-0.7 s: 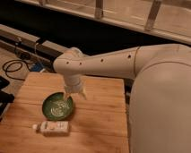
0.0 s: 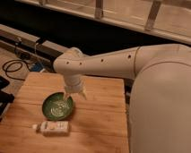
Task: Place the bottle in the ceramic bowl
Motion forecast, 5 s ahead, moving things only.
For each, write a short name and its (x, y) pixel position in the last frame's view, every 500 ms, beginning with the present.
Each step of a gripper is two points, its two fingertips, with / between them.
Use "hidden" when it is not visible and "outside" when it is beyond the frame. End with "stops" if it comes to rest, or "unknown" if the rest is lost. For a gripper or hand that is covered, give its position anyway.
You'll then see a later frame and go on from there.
robot's right gripper: (69, 99)/(87, 97) (69, 99)/(87, 97) (69, 99)/(87, 97) (69, 99)/(87, 97) (59, 103)/(75, 92) (52, 103)/(65, 88) (56, 111)/(69, 97) (56, 115)/(70, 101) (52, 119)/(66, 104) (56, 127)/(69, 112) (56, 132)/(70, 118)

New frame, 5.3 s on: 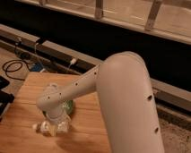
plastic bottle with white label: (53, 127) (51, 127) (50, 127) (51, 126) (52, 124) (49, 117) (50, 107) (57, 103) (59, 104) stops
green ceramic bowl: (58, 106) (57, 106) (57, 106) (57, 106) (57, 106) (58, 106) (58, 106) (58, 105) (56, 103) (53, 102) (53, 102)
robot's right gripper: (55, 134)/(69, 121) (55, 136)/(67, 123) (57, 133)/(66, 124) (61, 129)/(62, 127) (61, 129)/(62, 128) (61, 123)/(62, 122) (62, 111)/(63, 110) (67, 107)/(68, 106) (68, 111)/(69, 110) (65, 114)/(72, 108) (63, 116)/(74, 105)

